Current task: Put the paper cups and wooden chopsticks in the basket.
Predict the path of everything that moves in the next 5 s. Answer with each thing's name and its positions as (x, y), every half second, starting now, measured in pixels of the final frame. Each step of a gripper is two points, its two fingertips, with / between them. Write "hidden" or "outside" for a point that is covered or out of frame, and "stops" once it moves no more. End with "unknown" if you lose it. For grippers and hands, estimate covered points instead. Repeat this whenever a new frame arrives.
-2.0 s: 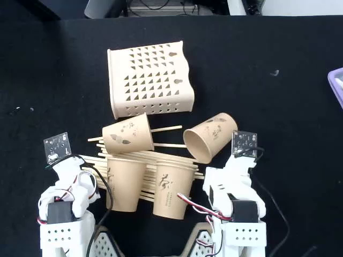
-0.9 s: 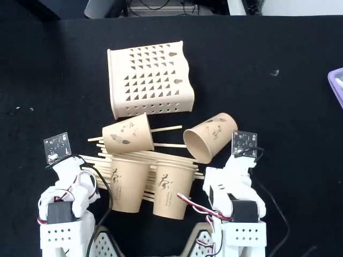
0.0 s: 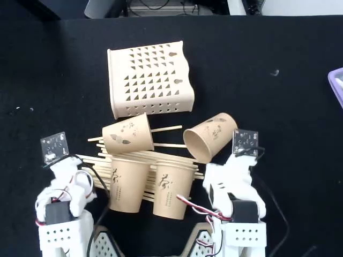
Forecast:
beige perforated basket: (151, 80) (151, 80) (151, 80) (151, 80) (147, 84) (132, 84) (107, 74) (82, 63) (77, 61) (77, 61) (86, 62)
brown paper cup: (129, 184) (129, 184) (129, 184) (129, 184) (128, 185) (127, 187) (126, 190) (124, 193) stops
brown paper cup: (129, 134) (129, 134) (129, 134) (129, 134) (127, 138) (122, 144) (118, 147) (114, 150) stops
left gripper: (77, 172)/(83, 171) (33, 156)/(39, 154) (31, 109)/(61, 104) (71, 91)/(102, 88) (97, 86)/(113, 85) (85, 85)/(92, 82) (64, 89)/(74, 85) (43, 93)/(56, 87) (33, 69)/(48, 59) (65, 70)/(84, 55) (78, 69)/(85, 64)
right gripper: (218, 165)/(223, 165) (223, 122)/(229, 122) (240, 116)/(261, 111) (232, 97)/(253, 93) (221, 100)/(242, 97) (220, 101)/(241, 98) (216, 104)/(236, 101) (212, 107)/(232, 103) stops

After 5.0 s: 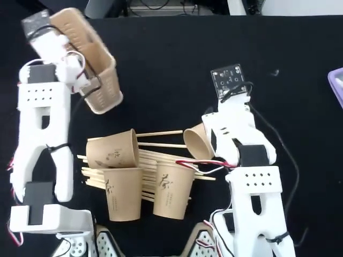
beige perforated basket: (86, 62) (144, 85) (156, 93) (164, 93) (169, 87) (175, 81) (159, 79) (152, 81) (152, 78) (151, 77) (153, 83)
brown paper cup: (114, 151) (114, 151) (119, 151) (123, 147) (126, 138) (130, 130) (128, 130) (128, 129) (128, 129) (127, 131) (126, 137)
left gripper: (78, 69)/(85, 64) (118, 86)/(124, 88) (132, 96)/(137, 99) (137, 98)/(145, 100) (136, 95)/(149, 95) (135, 91)/(153, 89) (120, 77)/(131, 73) (113, 70)/(127, 65) (106, 59)/(115, 52) (106, 58)/(114, 50) (114, 63)/(124, 58)
right gripper: (211, 108)/(232, 104) (224, 82)/(245, 81) (202, 80)/(221, 78) (197, 78)/(216, 76) (204, 76)/(223, 75) (211, 74)/(230, 74) (199, 74)/(216, 71) (193, 80)/(206, 77) (192, 78)/(204, 75) (191, 67)/(200, 65) (188, 70)/(198, 68)

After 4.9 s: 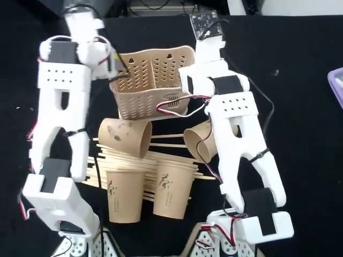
brown paper cup: (210, 139) (210, 139) (210, 139) (210, 139) (213, 131) (217, 118) (208, 97) (177, 64) (165, 49) (166, 47) (169, 55)
left gripper: (115, 64)/(124, 59) (113, 60)/(127, 52) (102, 70)/(120, 61) (78, 100)/(99, 93) (69, 122)/(91, 115) (69, 138)/(90, 129) (69, 147)/(89, 138) stops
right gripper: (188, 72)/(197, 70) (188, 64)/(203, 62) (191, 78)/(207, 75) (197, 126)/(209, 122) (211, 134)/(220, 130) (230, 114)/(237, 111) (228, 90)/(235, 88) (197, 59)/(203, 58) (184, 46)/(191, 44) (185, 43)/(192, 42) (185, 46)/(193, 44)

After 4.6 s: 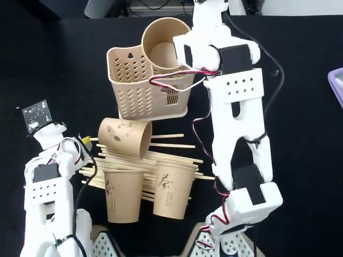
brown paper cup: (167, 47) (169, 57) (171, 67) stops
brown paper cup: (173, 189) (173, 189) (173, 189) (173, 189) (173, 189) (171, 189) (166, 192) (166, 181) (188, 146) (220, 144) (253, 137)
brown paper cup: (123, 195) (123, 195) (123, 195) (123, 195) (123, 195) (122, 195) (117, 195) (114, 193) (107, 191) (151, 205) (183, 218)
right gripper: (185, 43)/(192, 41) (185, 47)/(193, 45) (184, 51)/(195, 49) (190, 44)/(204, 42) (177, 129)/(192, 121) (174, 170)/(184, 160) (171, 176)/(176, 167) (173, 170)/(176, 163) (181, 150)/(184, 144) (212, 143)/(216, 138) (249, 132)/(254, 127)

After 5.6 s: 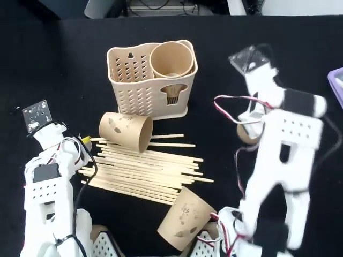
brown paper cup: (258, 121) (235, 57) (203, 30) (197, 24) (187, 26) (180, 31) (178, 38) (183, 43) (182, 45) (179, 49) (176, 53)
right gripper: (253, 112)/(258, 108) (227, 57)/(233, 52) (195, 34)/(201, 30) (186, 28)/(192, 24) (176, 31)/(183, 27) (172, 38)/(178, 34) (172, 44)/(177, 40) (175, 47)/(181, 43) (174, 50)/(181, 45) (170, 67)/(178, 61) (163, 99)/(173, 90)

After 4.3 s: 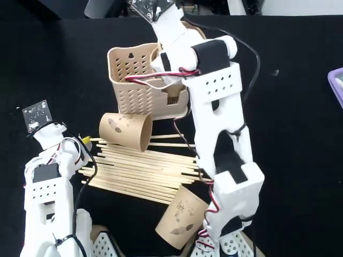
brown paper cup: (180, 47) (177, 51) (175, 55) (172, 59) stops
brown paper cup: (183, 217) (183, 217) (183, 217) (183, 217) (183, 217) (183, 217) (183, 217) (185, 216) (202, 161) (233, 143) (234, 146)
right gripper: (173, 54)/(180, 49) (166, 86)/(175, 79) (159, 119)/(171, 108) (152, 151)/(166, 138) (167, 169)/(178, 156) (178, 186)/(187, 174) (182, 200)/(190, 192) (183, 194)/(188, 188) (206, 148)/(211, 143) (240, 134)/(245, 129) (235, 136)/(239, 131)

